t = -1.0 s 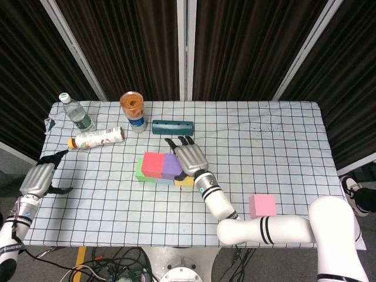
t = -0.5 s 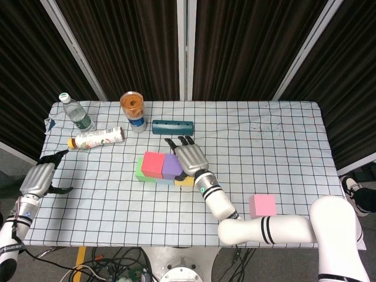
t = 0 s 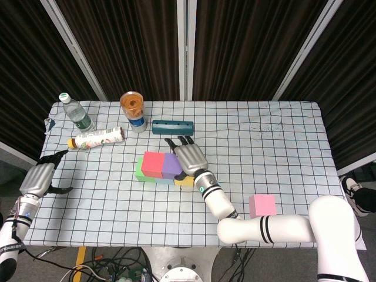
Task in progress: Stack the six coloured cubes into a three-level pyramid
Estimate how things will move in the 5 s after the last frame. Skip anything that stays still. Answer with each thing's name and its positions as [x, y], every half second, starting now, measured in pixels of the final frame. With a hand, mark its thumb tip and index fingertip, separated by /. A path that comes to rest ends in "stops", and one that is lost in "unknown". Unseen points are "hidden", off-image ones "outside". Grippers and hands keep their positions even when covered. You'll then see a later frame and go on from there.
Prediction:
pink cube: [263, 206] [263, 206] [263, 206] [263, 206] [262, 205] [253, 195] [216, 168] [179, 157] [167, 156] [161, 156] [160, 157]
left robot hand: [73, 188]/[68, 150] [72, 188]/[68, 150] [73, 187]/[68, 149] [75, 186]/[69, 147] [76, 186]/[70, 147] [75, 186]/[69, 148] [79, 186]/[75, 148] [82, 187]/[78, 149] [81, 189]/[78, 151] stops
right robot hand: [175, 177]/[164, 139] [189, 176]/[180, 137] [227, 189]/[221, 146] [266, 219]/[264, 177] [267, 218]/[264, 179] [255, 207]/[250, 169] [219, 180]/[211, 138] [180, 167]/[170, 125] [167, 167]/[159, 125] [161, 167]/[154, 126] [160, 170]/[152, 128]

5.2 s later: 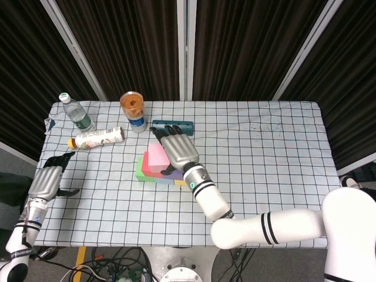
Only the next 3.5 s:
left robot hand: [79, 190]/[75, 153] [78, 190]/[74, 152] [79, 190]/[74, 152] [79, 191]/[75, 153] [79, 191]/[75, 153] [79, 191]/[75, 153] [77, 190]/[73, 153] [72, 187]/[65, 150]
right robot hand: [161, 172]/[150, 128] [163, 169]/[148, 127] [163, 167]/[151, 124] [164, 167]/[154, 122] [163, 168]/[154, 124] [164, 169]/[155, 126] [168, 169]/[159, 125] [182, 163]/[175, 119]

